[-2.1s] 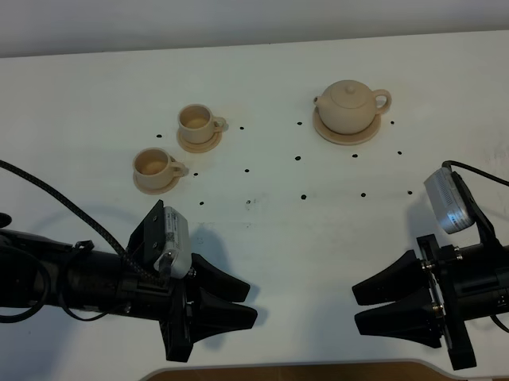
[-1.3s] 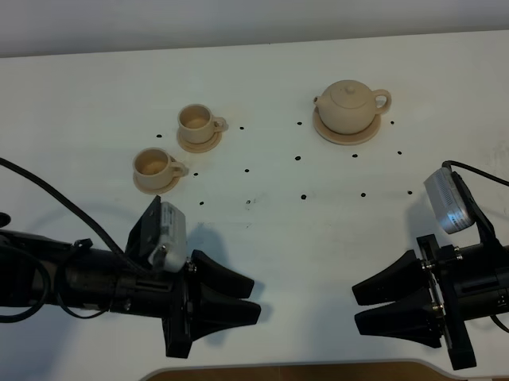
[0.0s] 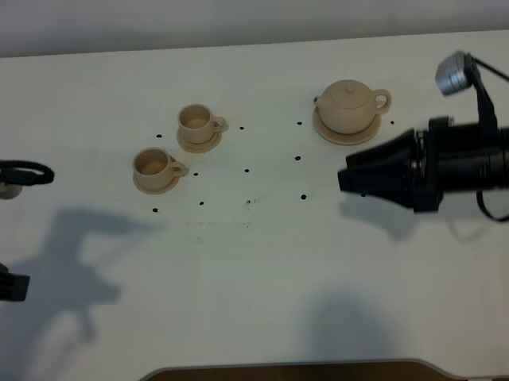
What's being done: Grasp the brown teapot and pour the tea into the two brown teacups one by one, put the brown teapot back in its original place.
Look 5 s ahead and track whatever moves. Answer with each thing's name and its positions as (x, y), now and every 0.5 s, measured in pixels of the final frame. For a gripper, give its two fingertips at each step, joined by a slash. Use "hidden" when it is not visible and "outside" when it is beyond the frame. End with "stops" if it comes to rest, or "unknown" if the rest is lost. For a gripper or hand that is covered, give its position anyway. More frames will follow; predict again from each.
right gripper: (347, 164)/(340, 181) (292, 95)/(284, 120) (283, 57)/(274, 84) (325, 34)/(309, 58) (341, 47)/(332, 68) (356, 60)/(355, 78) (370, 72)/(374, 88) (380, 84)/(382, 97) (386, 90)/(387, 101) (387, 93)/(389, 105) (385, 99)/(386, 112)

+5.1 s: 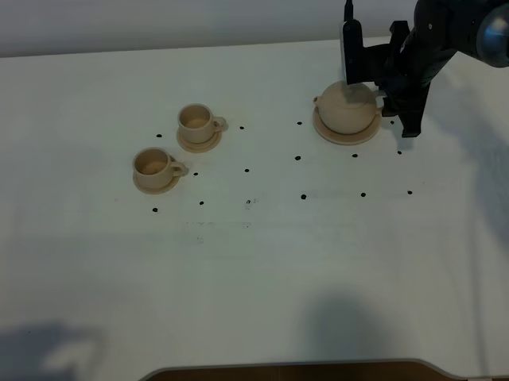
right gripper: (384, 101)/(386, 113) (386, 109)/(387, 121) (386, 111)/(383, 123) (387, 113)/(379, 124) (388, 115)/(378, 126) (389, 118)/(377, 128) (389, 119)/(378, 128) (390, 118)/(380, 127) (385, 114)/(376, 122) (378, 107)/(371, 114) (381, 112)/(372, 120)

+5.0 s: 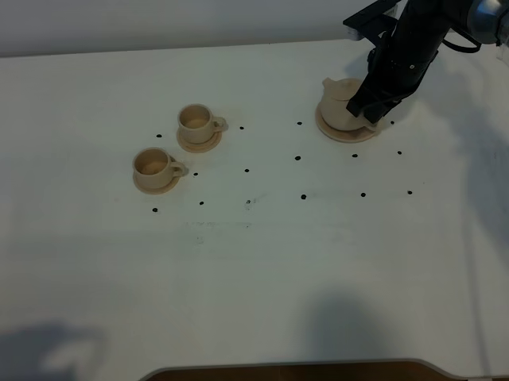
right gripper: (381, 112)/(372, 120) (376, 125)/(364, 135) (376, 113)/(367, 121) (377, 109)/(371, 117) (380, 111)/(374, 118) (383, 112)/(377, 119) (386, 114)/(380, 120) (385, 122)/(379, 129) (383, 123)/(376, 130) (382, 122)/(376, 128) (383, 121)/(377, 126)

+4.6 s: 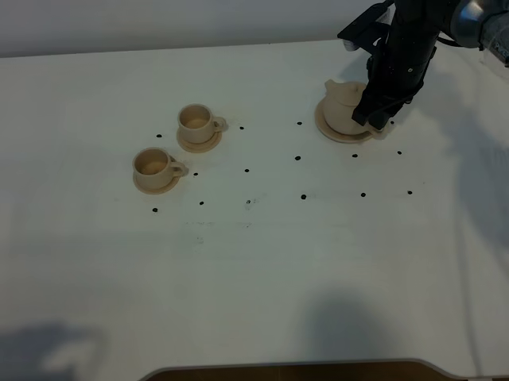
brown teapot: (351, 108) (351, 107) (349, 105) (343, 99) (323, 89) (289, 85) (246, 99) (227, 109) (229, 109) (230, 103) (226, 101)
right gripper: (383, 121)/(377, 127) (383, 120)/(377, 125) (381, 115)/(376, 120) (374, 106)/(369, 111) (355, 98)/(350, 102) (324, 94)/(319, 99) (280, 103)/(276, 108) (261, 108)/(259, 113) (262, 105)/(260, 111) (263, 99)/(261, 104) (258, 95)/(257, 100)

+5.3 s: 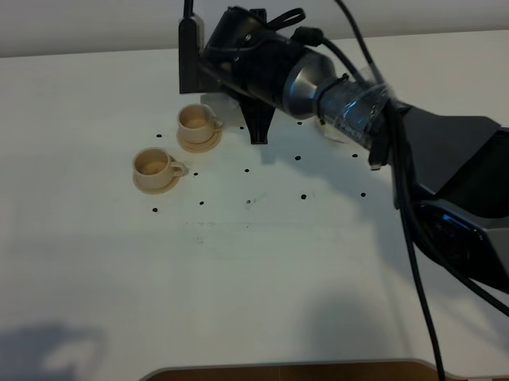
right gripper: (258, 92)/(258, 98) (257, 90)/(256, 96) (255, 89)/(255, 94) (254, 86)/(254, 91) (251, 81)/(252, 87) (248, 77)/(250, 83) (247, 74)/(249, 79) (245, 71)/(247, 76) (243, 69)/(245, 74) stops

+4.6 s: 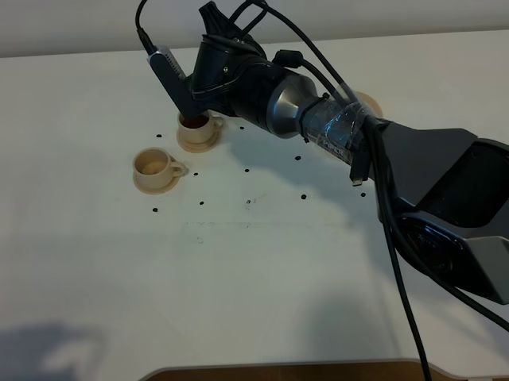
brown teapot: hidden hidden hidden hidden (224, 102) (220, 105) (216, 119) (216, 117) (221, 133) (226, 144) (224, 150)
right gripper: (240, 67)/(243, 72) (240, 67)/(242, 72) (240, 68)/(243, 73) (247, 73)/(249, 78) (253, 91)/(253, 97) (254, 105)/(252, 110) (252, 122)/(248, 128) (252, 123)/(248, 129) (255, 139)/(251, 145) (262, 147)/(258, 152) (263, 149)/(259, 155)

